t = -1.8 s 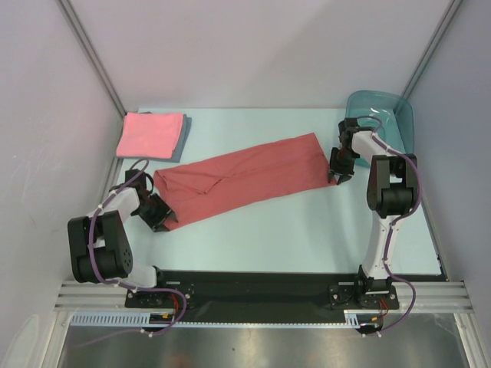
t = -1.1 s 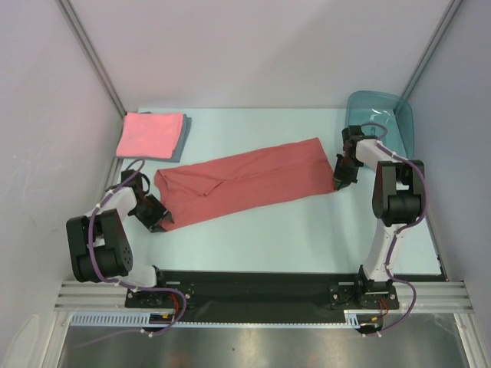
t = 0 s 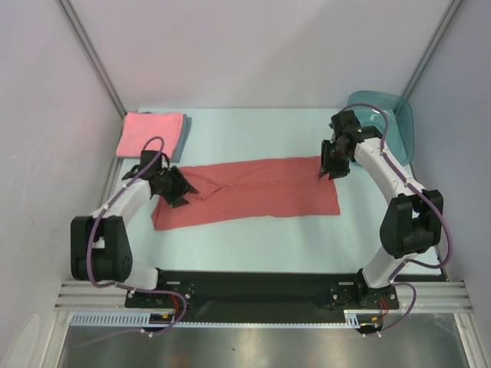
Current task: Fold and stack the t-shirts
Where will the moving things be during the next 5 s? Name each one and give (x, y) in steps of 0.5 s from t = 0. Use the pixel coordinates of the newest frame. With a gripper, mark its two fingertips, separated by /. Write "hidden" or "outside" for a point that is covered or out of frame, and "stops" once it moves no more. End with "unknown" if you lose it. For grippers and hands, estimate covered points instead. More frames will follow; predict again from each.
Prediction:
robot's left gripper: (188, 201)/(197, 192) (205, 200)/(210, 193) (204, 194)/(208, 190) (205, 194)/(208, 191) (213, 168)/(213, 168) (212, 163)/(219, 157) (191, 171)/(198, 167) (182, 198)/(190, 193) (182, 199)/(191, 194) (181, 200)/(190, 195) (178, 202)/(186, 197)
robot's right gripper: (321, 176)/(329, 178) (323, 183)/(332, 185) (328, 185)/(337, 186) (328, 184)/(337, 185) (328, 184)/(337, 185) (326, 185)/(335, 186) (320, 184)/(329, 185) (313, 173)/(321, 174) (323, 181)/(332, 183) (326, 180)/(333, 181) (330, 179)/(330, 179)

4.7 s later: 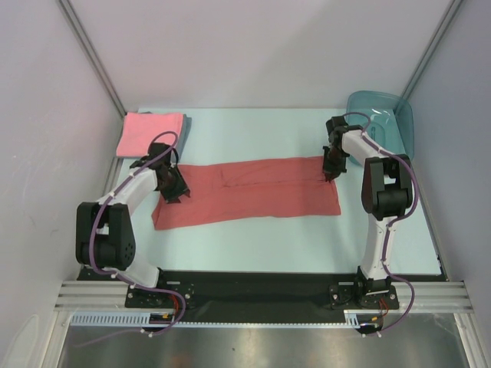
dusty red t-shirt: (247, 191) (247, 191) (247, 191) (248, 190) (253, 196) (252, 204) (251, 208) (251, 208) (257, 205) (266, 199) (269, 195)
robot's left gripper: (180, 201)/(188, 196) (173, 202)/(182, 197) (173, 204)/(178, 200) (173, 207)/(177, 204) (180, 198)/(184, 197) (185, 181)/(189, 180) (183, 169)/(192, 166) (202, 174)/(210, 171) (212, 171)/(220, 169) (250, 143)/(256, 140) (246, 128)/(255, 123)
robot's right gripper: (329, 180)/(329, 180) (327, 173)/(336, 174) (301, 163)/(312, 163) (303, 170)/(315, 169) (316, 187)/(328, 188) (304, 227)/(317, 228) (297, 198)/(312, 197) (282, 198)/(295, 195) (286, 211)/(299, 208) (288, 209)/(301, 209) (288, 199)/(302, 198)

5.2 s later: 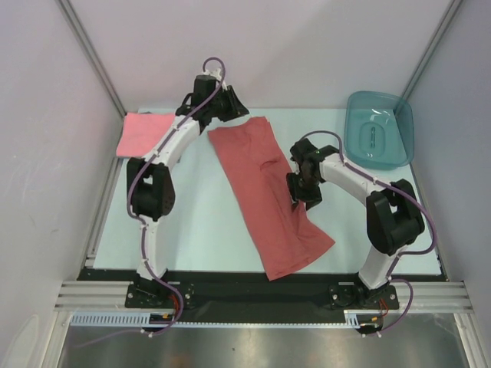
dusty red t-shirt: (269, 195) (269, 195) (268, 195) (265, 194) (265, 194) (265, 194) (266, 193) (256, 191) stops
robot's left gripper: (245, 115)/(249, 113) (259, 155)/(259, 155) (260, 145)/(261, 144) (242, 138)/(248, 135) (237, 133)/(246, 132) (242, 154)/(246, 154) (248, 146)/(253, 145) (239, 139)/(248, 136) (226, 160)/(237, 159) (215, 236)/(230, 234) (223, 263)/(233, 258)
robot's right gripper: (293, 210)/(306, 209) (306, 228)/(309, 228) (306, 249)/(312, 249) (302, 238)/(310, 239) (297, 218)/(310, 218) (288, 211)/(299, 210) (283, 223)/(295, 222) (257, 220)/(270, 220) (286, 230)/(300, 229) (293, 242)/(305, 243) (292, 248)/(304, 250)

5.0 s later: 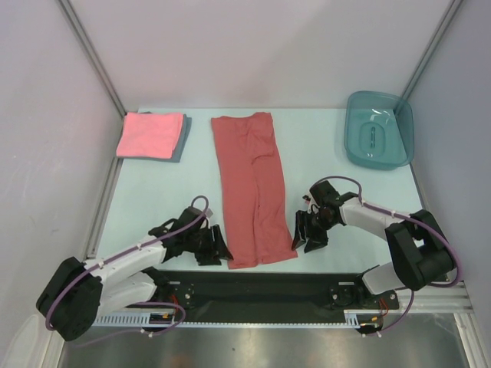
dusty red t-shirt: (252, 190) (252, 190) (252, 190) (252, 190) (252, 190) (253, 191) (254, 192) (254, 192) (253, 191) (250, 178) (249, 166)
robot's left gripper: (222, 262)/(232, 258) (223, 263)/(234, 258) (226, 259)/(235, 256) (228, 257)/(235, 254) (231, 255)/(233, 254) (231, 254)/(231, 254) (226, 256)/(226, 256) (225, 257)/(232, 254) (230, 256)/(230, 256) (228, 223)/(228, 223) (222, 193)/(222, 193)
robot's right gripper: (292, 248)/(304, 250) (291, 245)/(302, 248) (290, 243)/(297, 244) (288, 242)/(295, 244) (288, 243)/(294, 244) (296, 246)/(296, 246) (301, 249)/(301, 249) (297, 248)/(301, 250) (297, 249)/(297, 249) (290, 212)/(290, 212) (279, 183)/(279, 183)

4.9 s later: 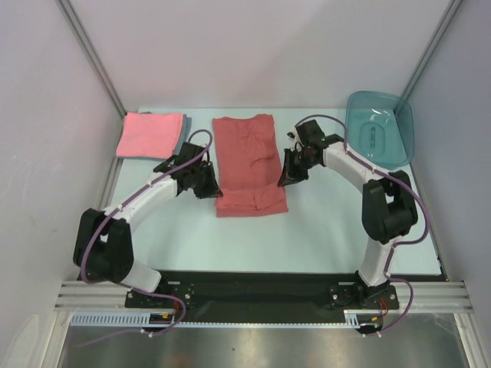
robot's left gripper: (221, 195)/(221, 195) (219, 177)/(219, 177) (221, 176)/(221, 176) (215, 179)/(223, 176) (216, 192)/(223, 189) (216, 189)/(224, 186) (220, 181)/(220, 181) (221, 164)/(225, 161) (206, 163)/(219, 155) (214, 202)/(225, 197) (213, 200)/(224, 195)
robot's right gripper: (280, 185)/(280, 185) (276, 170)/(276, 170) (278, 166)/(278, 166) (278, 168)/(281, 169) (279, 177)/(286, 180) (276, 177)/(282, 179) (278, 176)/(278, 176) (271, 153)/(272, 154) (277, 149)/(285, 154) (280, 184)/(287, 186) (282, 192)/(286, 193)

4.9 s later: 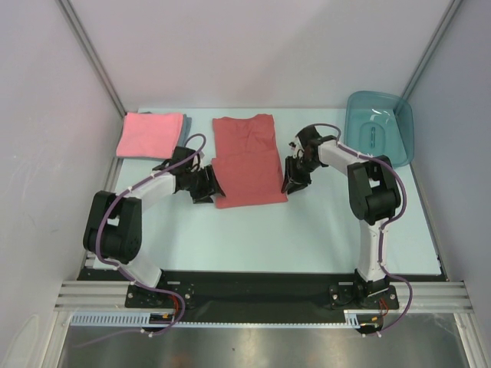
dusty red t-shirt: (248, 162) (248, 162) (248, 162) (248, 162) (248, 162) (248, 162) (248, 162) (248, 162) (248, 162) (248, 167) (248, 173)
robot's left gripper: (213, 200)/(224, 195) (209, 199)/(220, 194) (207, 200)/(218, 194) (213, 200)/(219, 197) (217, 208)/(219, 207) (212, 212)/(222, 206) (215, 211)/(226, 203) (218, 210)/(225, 204) (221, 207)/(221, 207) (216, 228)/(216, 228) (214, 235)/(214, 235)
robot's right gripper: (282, 192)/(287, 193) (283, 194)/(283, 194) (284, 198)/(285, 199) (283, 194)/(287, 195) (282, 197)/(287, 198) (283, 201)/(291, 203) (284, 199)/(293, 202) (281, 199)/(288, 202) (283, 201)/(283, 201) (284, 224)/(284, 224) (287, 228)/(287, 228)

